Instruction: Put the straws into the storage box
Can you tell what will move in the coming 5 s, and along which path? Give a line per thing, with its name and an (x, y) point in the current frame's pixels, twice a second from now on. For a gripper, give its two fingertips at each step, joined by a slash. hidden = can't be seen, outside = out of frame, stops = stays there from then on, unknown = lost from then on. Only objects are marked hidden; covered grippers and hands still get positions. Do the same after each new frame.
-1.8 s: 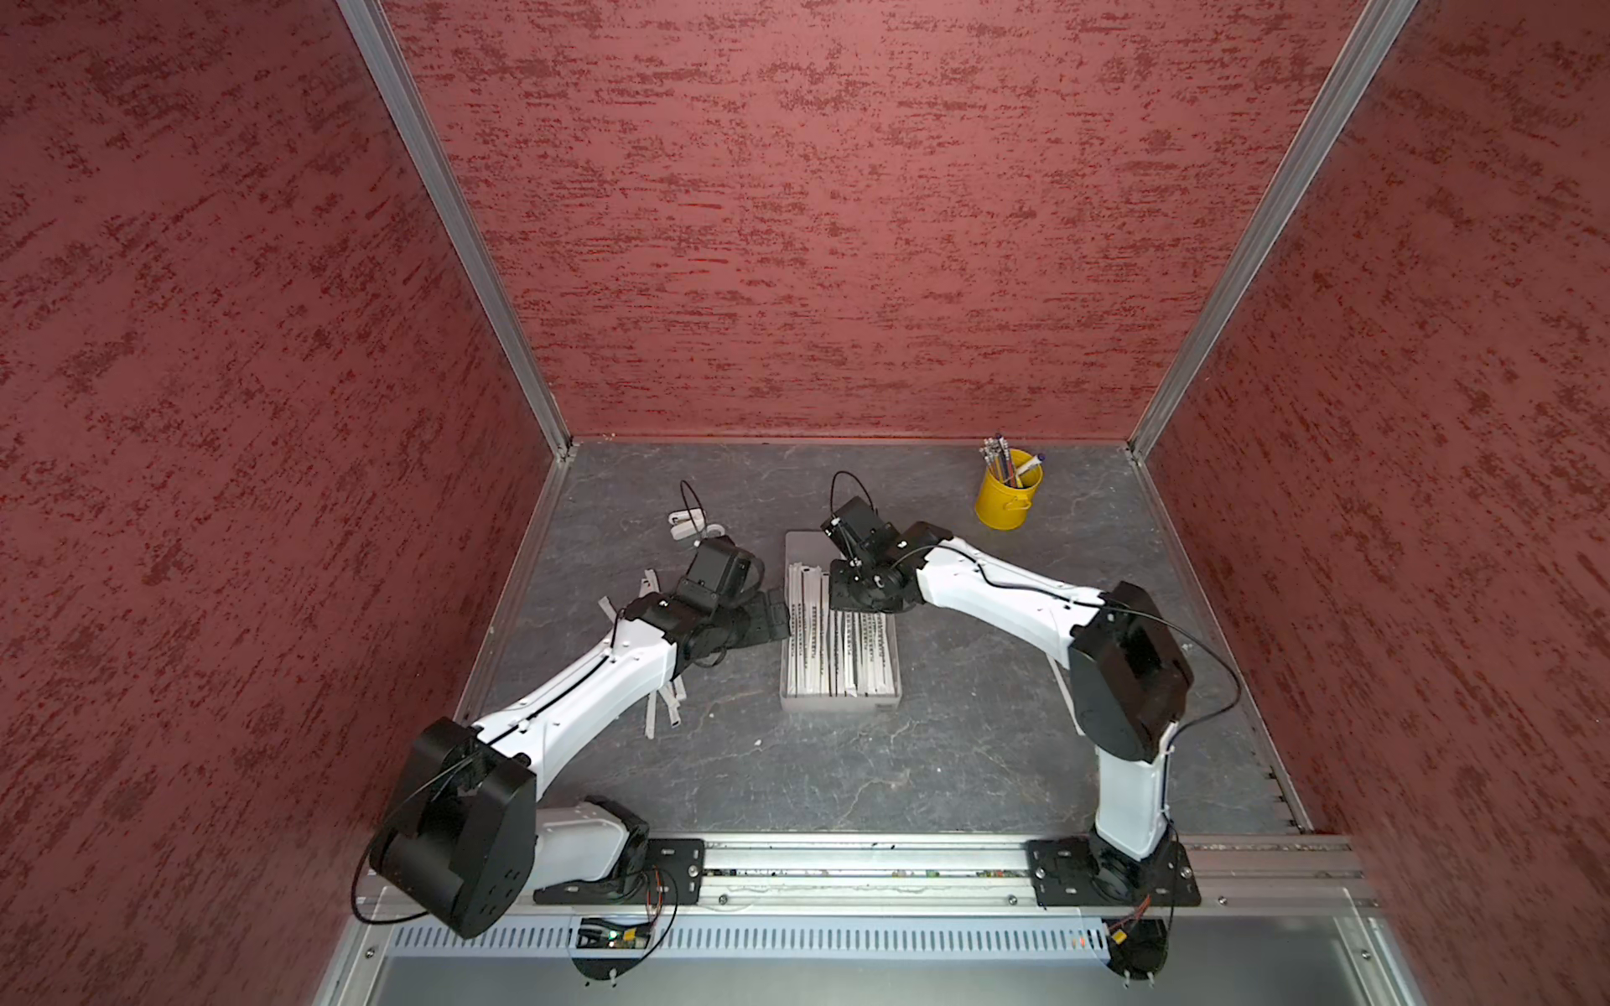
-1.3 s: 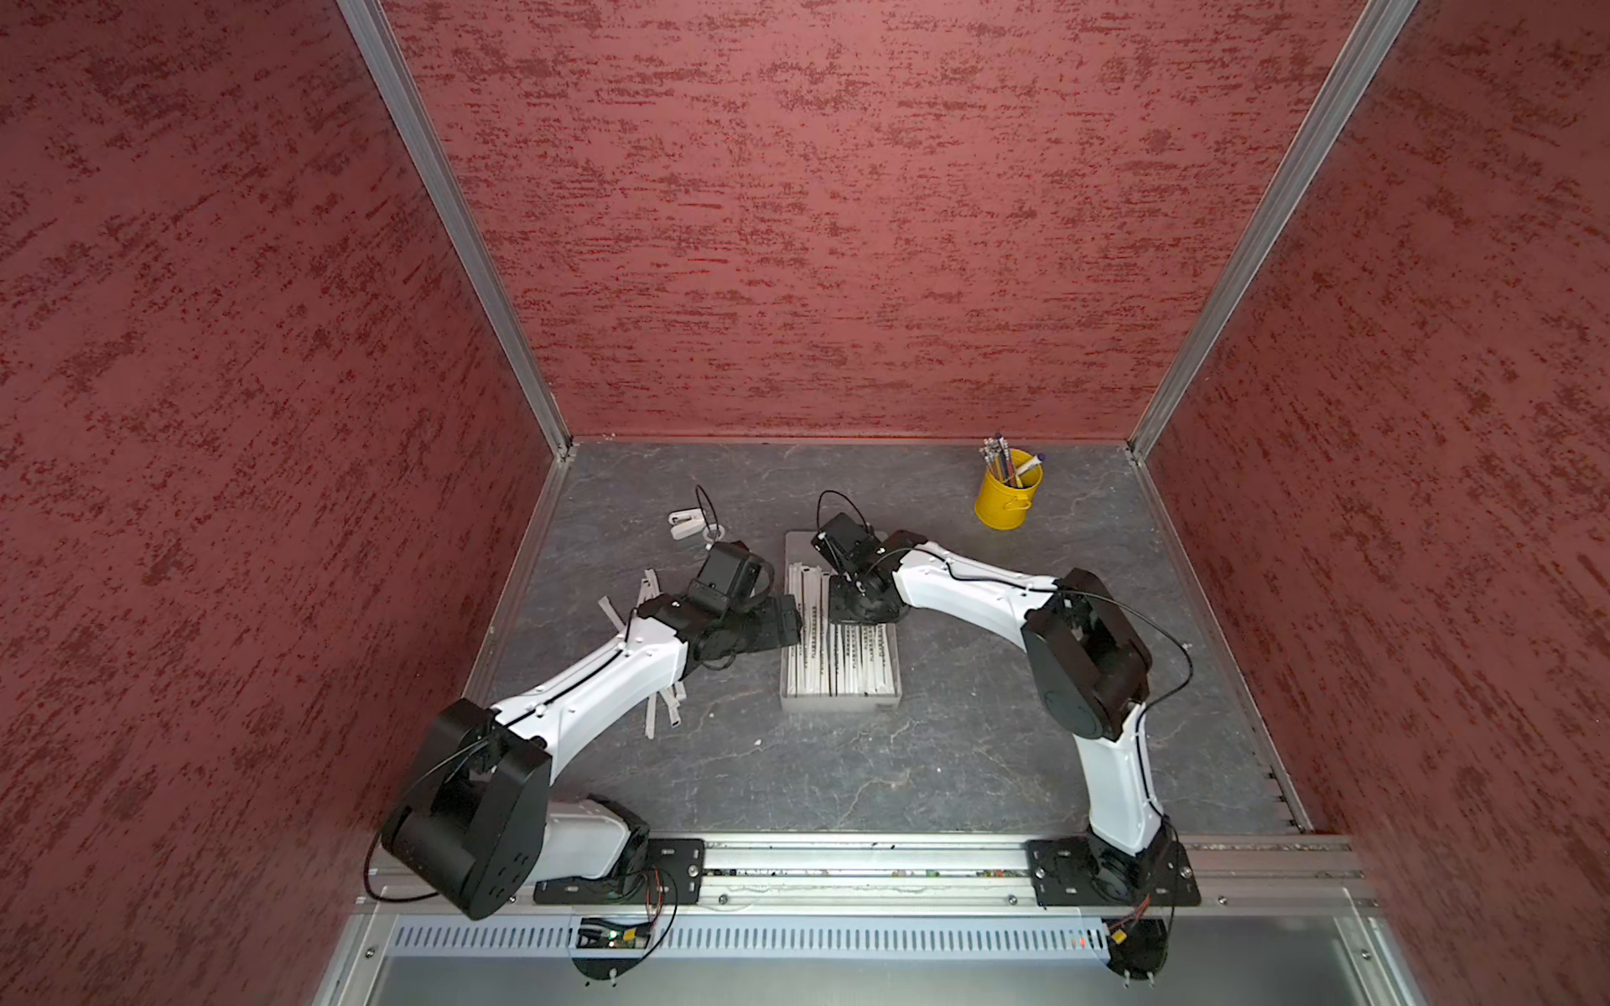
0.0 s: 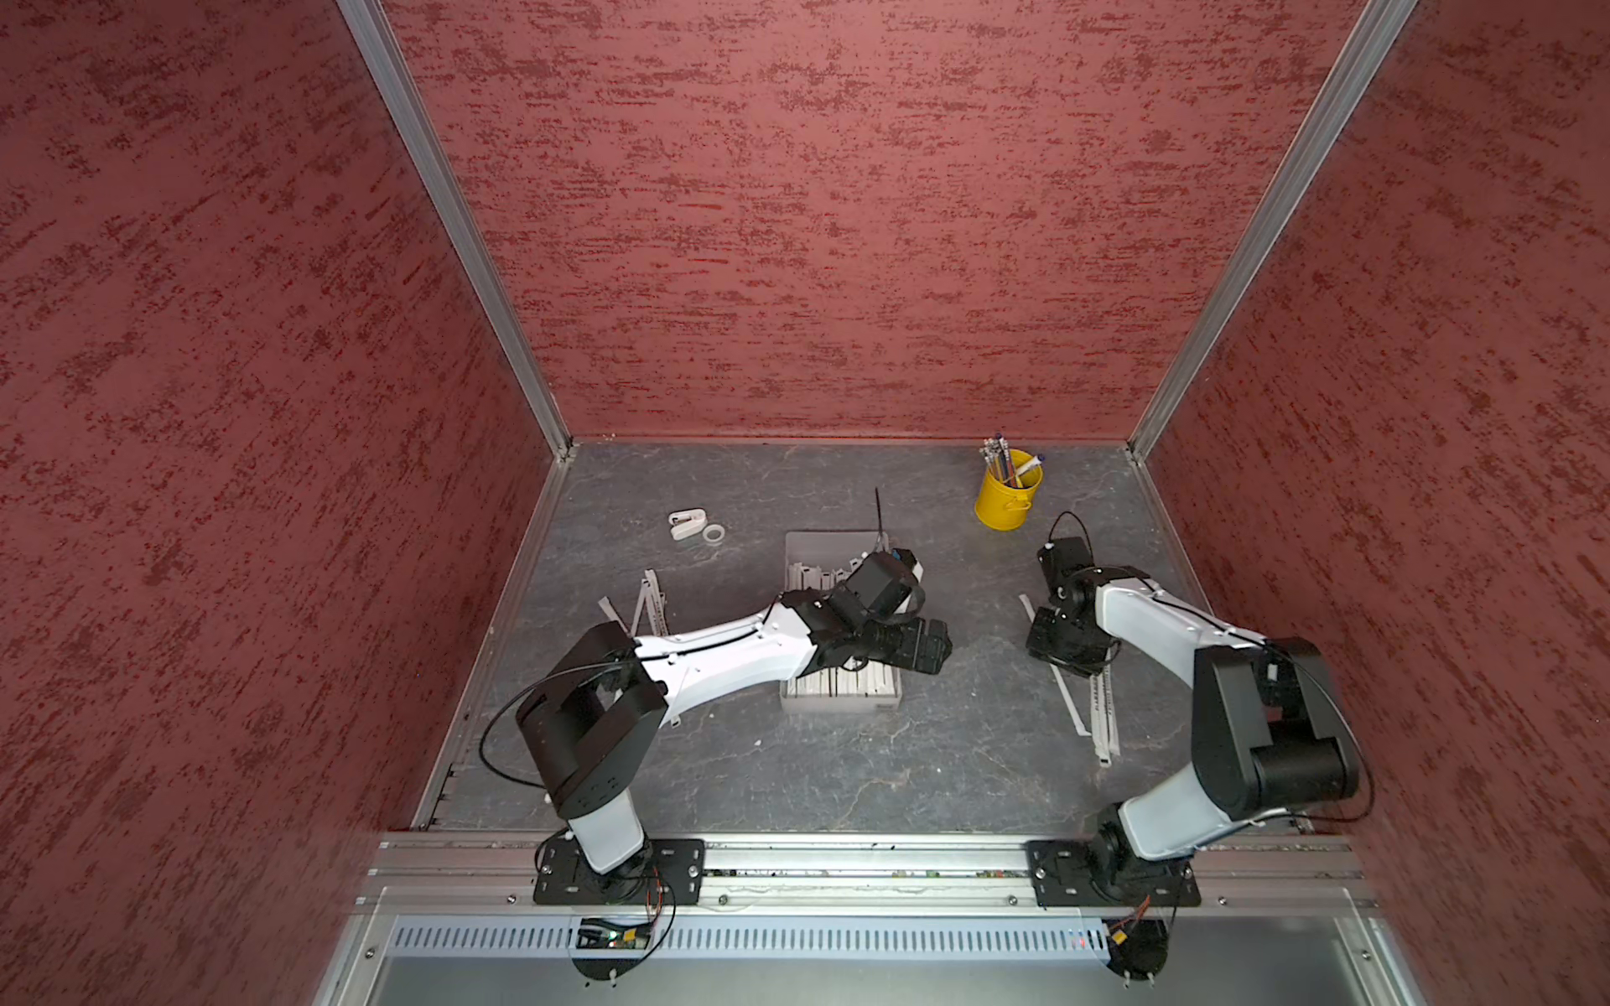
paper-wrapped straw: (1054, 664) (1034, 661) (908, 609) (871, 616) (835, 624) (813, 629) stops
paper-wrapped straw: (1092, 682) (1092, 682) (1092, 682) hidden hidden hidden (1092, 682) (1086, 681) (1073, 678) (1046, 676) (955, 649)
robot's left gripper: (893, 637)/(949, 649) (883, 634)/(939, 644) (763, 611)/(821, 605) (720, 631)/(778, 618) (719, 634)/(776, 620) (740, 626)/(797, 617) (882, 608)/(938, 618) (930, 620)/(986, 637) (927, 624)/(983, 641) (903, 619)/(959, 634) (793, 601)/(852, 605)
robot's right gripper: (1041, 656)/(1065, 666) (1029, 660)/(1032, 662) (906, 598)/(906, 598) (805, 602)/(805, 602) (797, 622)/(798, 622) (828, 603)/(839, 605) (994, 628)/(1012, 636) (1065, 655)/(1085, 666) (1076, 656)/(1097, 667) (1041, 660)/(1046, 663) (951, 614)/(951, 614)

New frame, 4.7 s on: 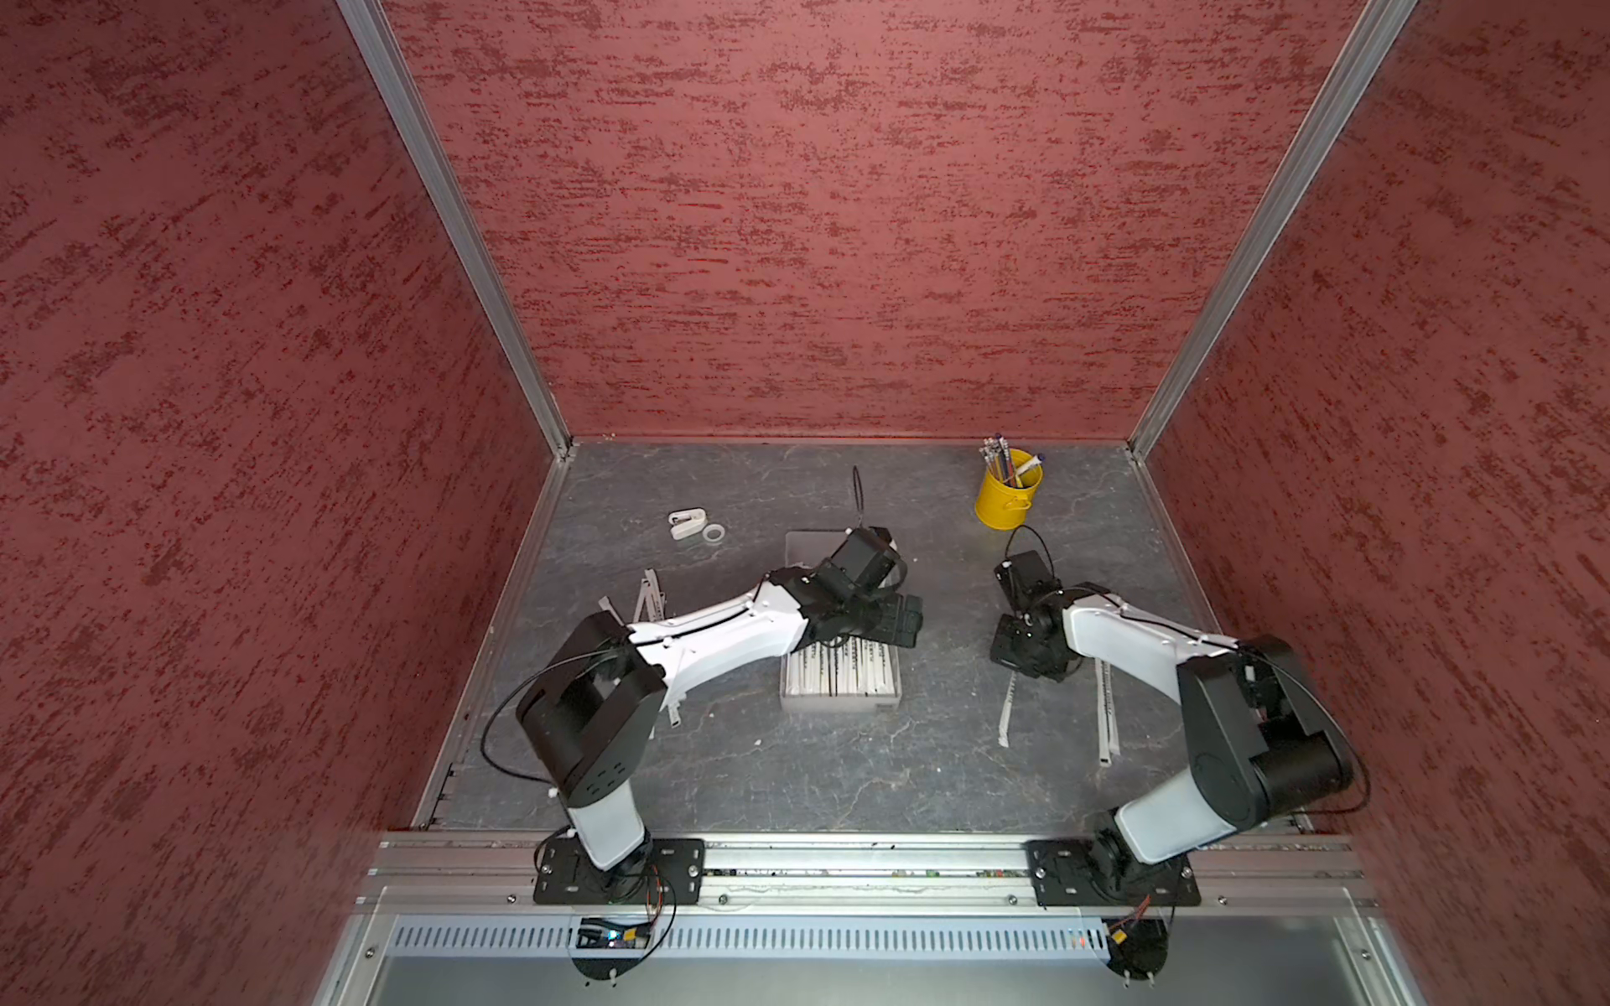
paper-wrapped straw: (1014, 674) (904, 634) (853, 621) stops
paper-wrapped straw: (1099, 692) (1099, 692) (1099, 692) (1099, 692) (1099, 692) (1099, 692) (1075, 685) (1051, 682) (1051, 684) (1035, 687) (1001, 689)
paper-wrapped straw: (1107, 682) hidden hidden hidden (1107, 682) (1107, 682) (1080, 674) (1054, 666) stops
robot's left gripper: (862, 612)/(919, 623) (748, 601)/(808, 598) (734, 627)/(792, 619) (741, 630)/(799, 621) (813, 598)/(872, 605) (853, 606)/(911, 618) (854, 607)/(912, 619) (838, 606)/(897, 616) (817, 608)/(877, 616) (792, 609)/(852, 614) (760, 612)/(820, 611)
robot's right gripper: (1014, 662)/(1015, 662) (886, 584)/(887, 584) (830, 610)/(830, 610) (823, 617)/(833, 619) (971, 601)/(992, 609) (1076, 643)/(1116, 670) (1050, 635)/(1088, 658) (991, 631)/(1030, 643) (1014, 660)/(1043, 666) (1019, 665)/(1038, 670) (981, 658)/(981, 658)

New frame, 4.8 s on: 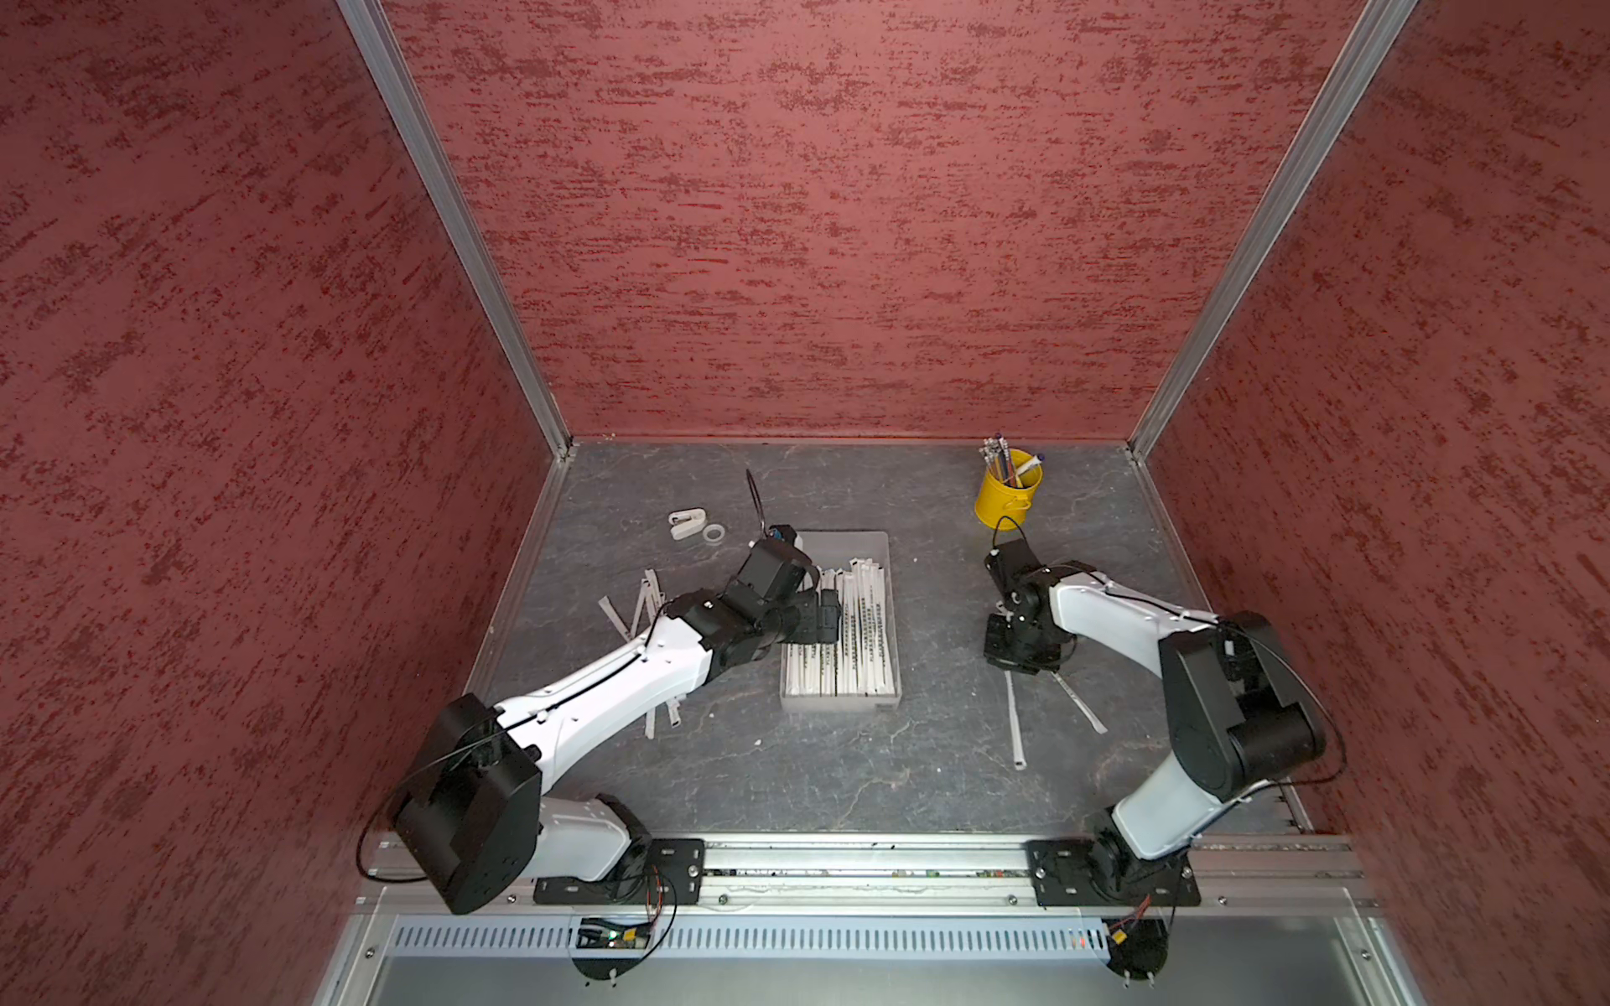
paper-wrapped straw: (1011, 692) (985, 684) (976, 682) (976, 682) (969, 676) (870, 612) (823, 629) stops
paper-wrapped straw: (1051, 666) (1051, 666) (1051, 666) (1051, 666) (1051, 666) (1051, 666) hidden (1051, 666) (1051, 666) (1046, 666) (1008, 661)
robot's left gripper: (778, 609)/(838, 611) (732, 609)/(793, 602) (732, 626)/(791, 620) (758, 631)/(817, 629) (755, 629)/(815, 627) (727, 620)/(788, 612) (723, 633)/(782, 622) (727, 627)/(786, 616) (849, 626)/(908, 637) (861, 628)/(921, 640) (817, 615)/(877, 621)
robot's right gripper: (1002, 665)/(1009, 667) (917, 604)/(917, 604) (961, 643)/(984, 649) (974, 683)/(989, 687) (972, 683)/(974, 684) (857, 598)/(858, 598) (810, 626)/(811, 626) (830, 607)/(843, 609) (1010, 648)/(1053, 662) (1032, 665)/(1064, 675) (997, 659)/(1001, 660)

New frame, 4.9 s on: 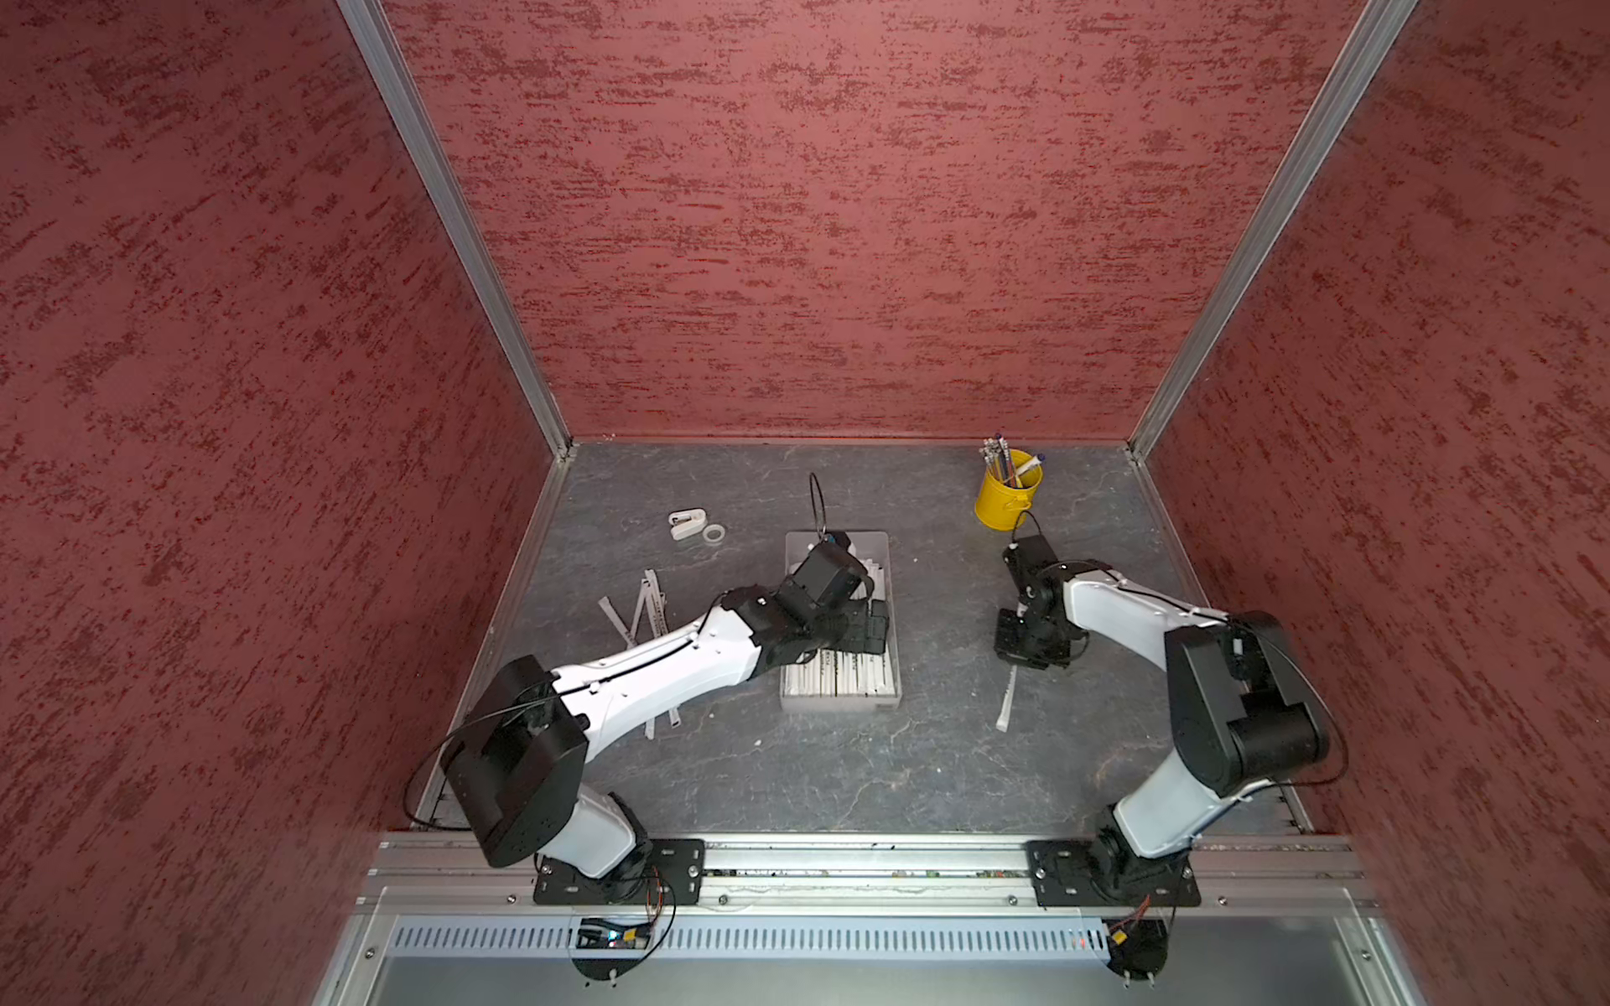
paper-wrapped straw: (1016, 661) (952, 657) (852, 628) (838, 630) stops
paper-wrapped straw: (667, 634) (667, 634) (667, 634) (667, 634) (667, 634) (667, 634) (667, 634) (669, 633) (685, 629) (712, 605) (830, 596)
robot's left gripper: (825, 616)/(885, 623) (771, 616)/(831, 615) (732, 614)/(793, 606) (722, 625)/(780, 616) (648, 632)/(693, 612) (664, 651)/(692, 639) (663, 655)/(690, 645) (668, 652)/(689, 644) (683, 647)/(694, 643) (712, 616)/(714, 615) (834, 613)/(837, 613)
robot's right gripper: (1008, 661)/(1014, 662) (952, 658)/(953, 658) (835, 603)/(835, 603) (839, 627)/(840, 627) (835, 602)/(852, 603) (896, 630)/(913, 632) (912, 620)/(936, 624) (906, 618)/(928, 622) (897, 617)/(922, 623) (888, 620)/(917, 629) (896, 602)/(926, 614)

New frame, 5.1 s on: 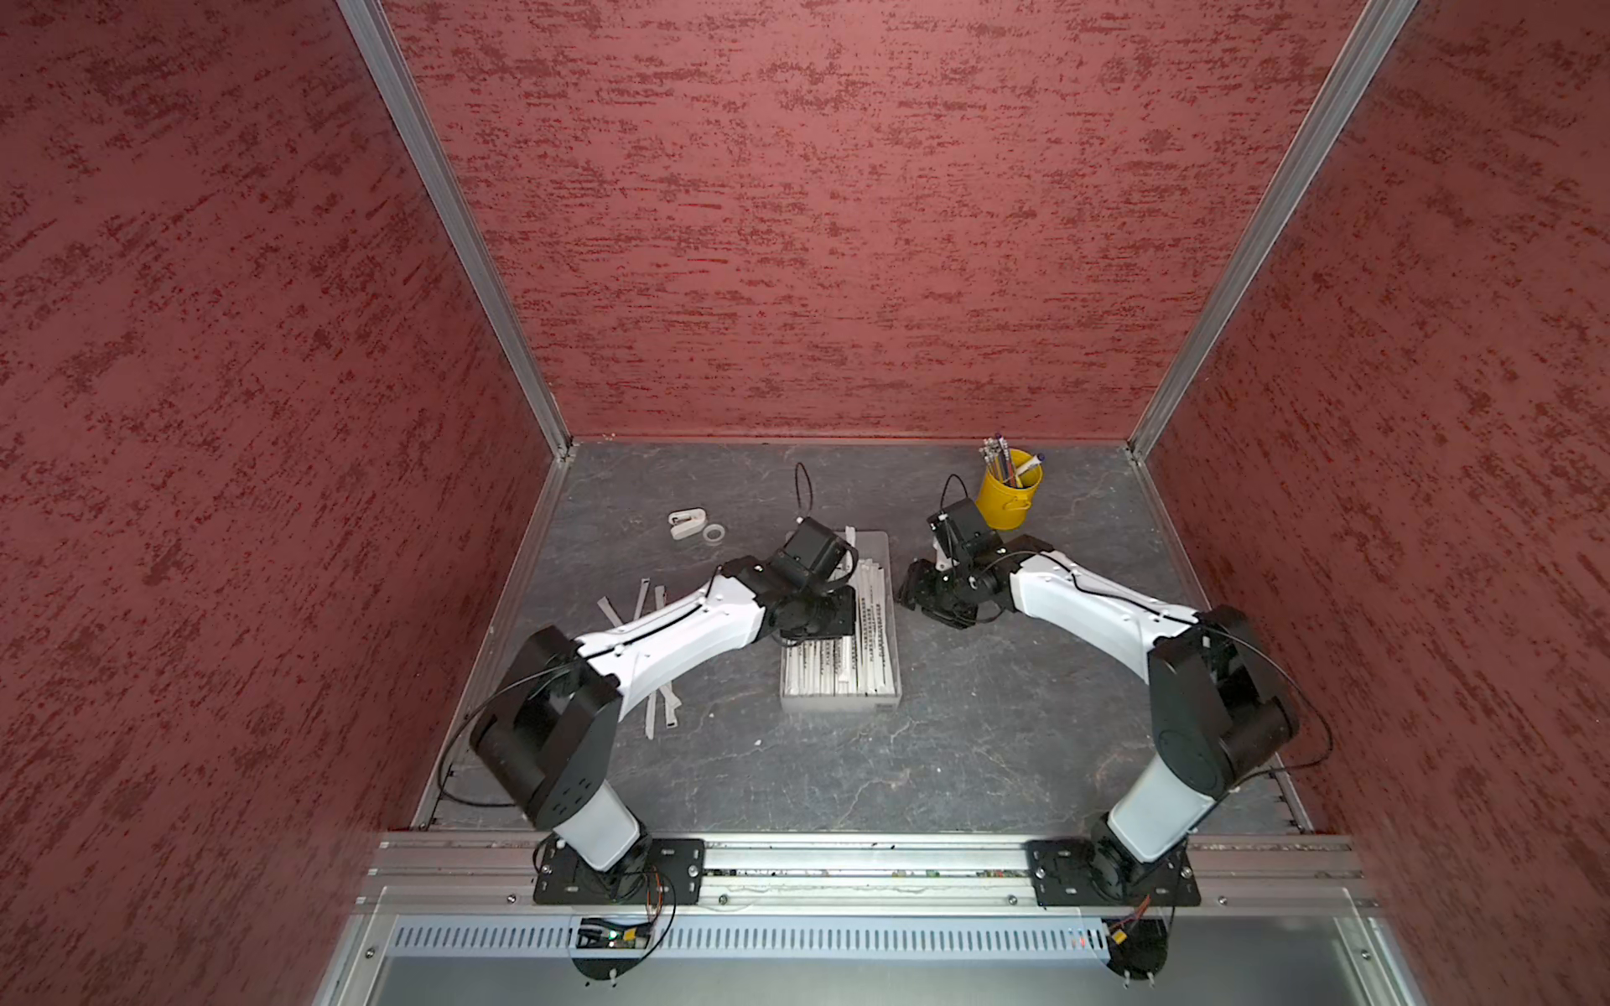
paper-wrapped straw: (848, 596) (845, 631) stops
paper-wrapped straw: (639, 651) (639, 651) (639, 651) (639, 651) (639, 651) (639, 651) (641, 650) (641, 644) (679, 635) (785, 632) (824, 631)
robot's left gripper: (845, 624)/(848, 624) (853, 654)/(860, 653) (788, 628)/(822, 623) (622, 673)/(664, 646) (628, 667)/(663, 644) (639, 658)/(657, 645) (639, 661)/(652, 651) (645, 658)/(650, 654) (693, 602)/(697, 600) (834, 635)/(838, 634) (813, 638)/(819, 638)
robot's right gripper: (896, 600)/(925, 612) (893, 601)/(922, 614) (874, 611)/(907, 622) (843, 606)/(881, 604) (762, 632)/(798, 622) (750, 641)/(788, 629) (750, 639)/(788, 627) (759, 630)/(805, 616) (826, 602)/(873, 599) (898, 617)/(940, 628) (878, 622)/(919, 634)

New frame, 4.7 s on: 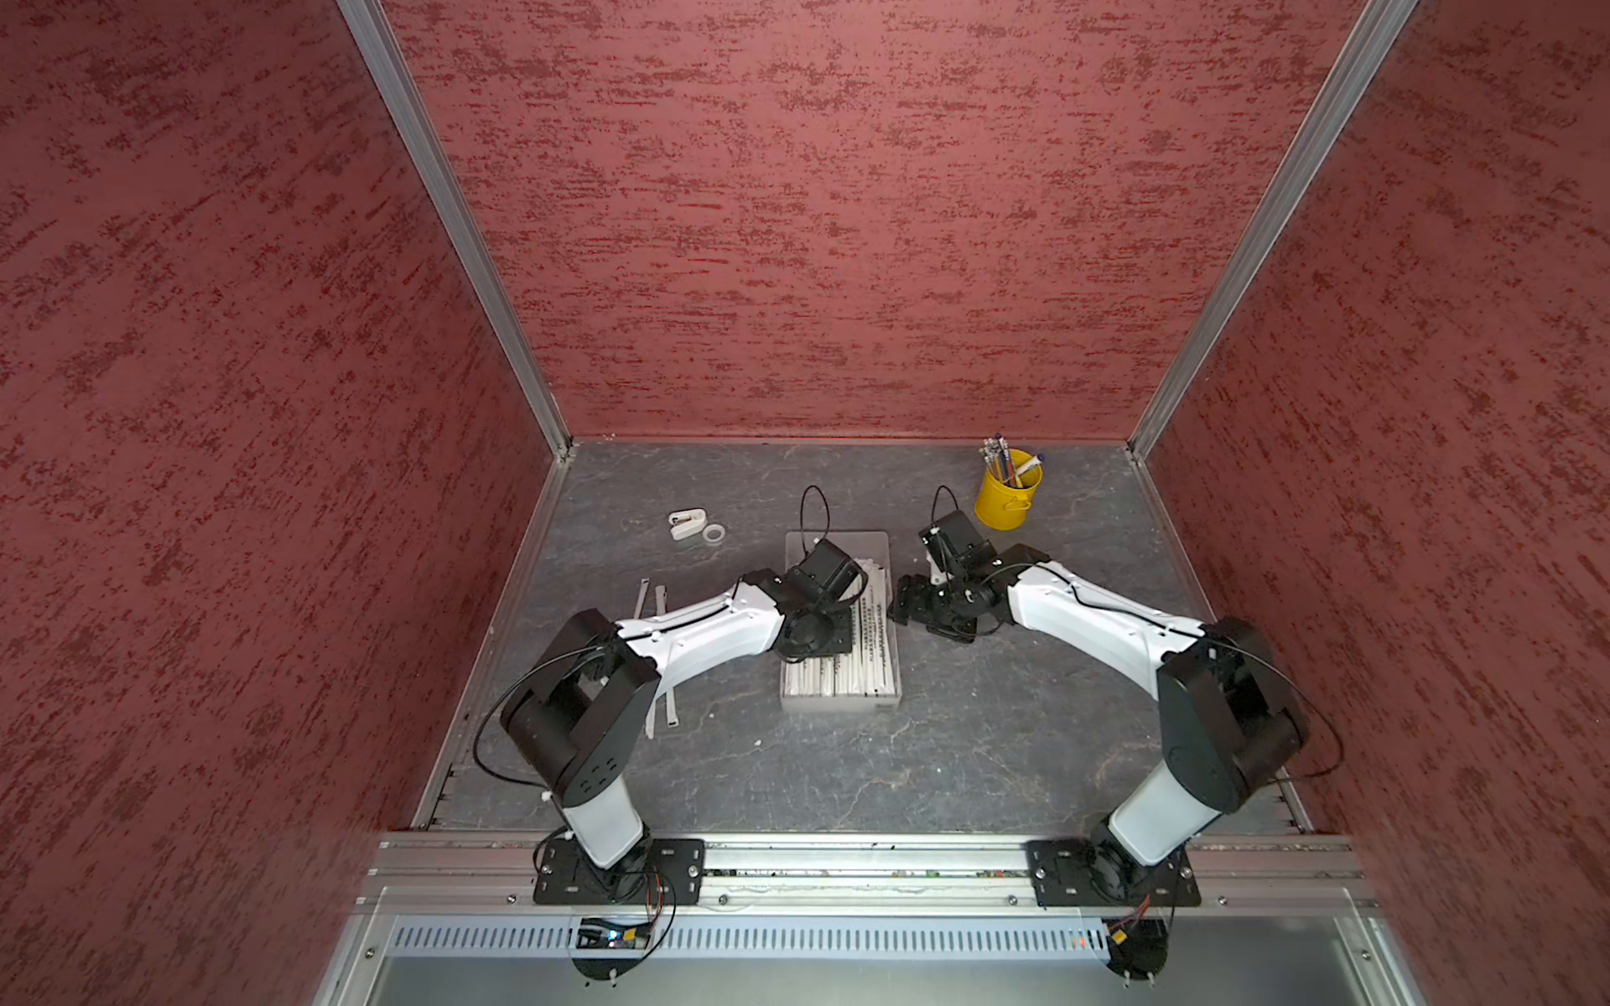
paper-wrapped straw: (667, 654) (667, 654) (667, 654) (667, 654) (672, 652) (684, 649) (727, 643) (770, 637) (813, 631) stops
robot's left gripper: (829, 642)/(833, 641) (808, 639)/(821, 639) (734, 609)/(773, 600) (662, 674)/(692, 660) (674, 670)/(692, 661) (676, 666)/(691, 659) (704, 631)/(706, 630) (825, 633)/(828, 633) (818, 647)/(825, 647) (750, 606)/(785, 601) (641, 662)/(679, 645)
robot's right gripper: (887, 616)/(929, 629) (875, 619)/(916, 631) (862, 616)/(904, 624) (843, 620)/(887, 623) (844, 622)/(888, 624) (846, 624)/(890, 626) (851, 619)/(895, 622) (878, 600)/(922, 607) (882, 611)/(925, 618) (880, 612)/(923, 619) (857, 625)/(899, 628)

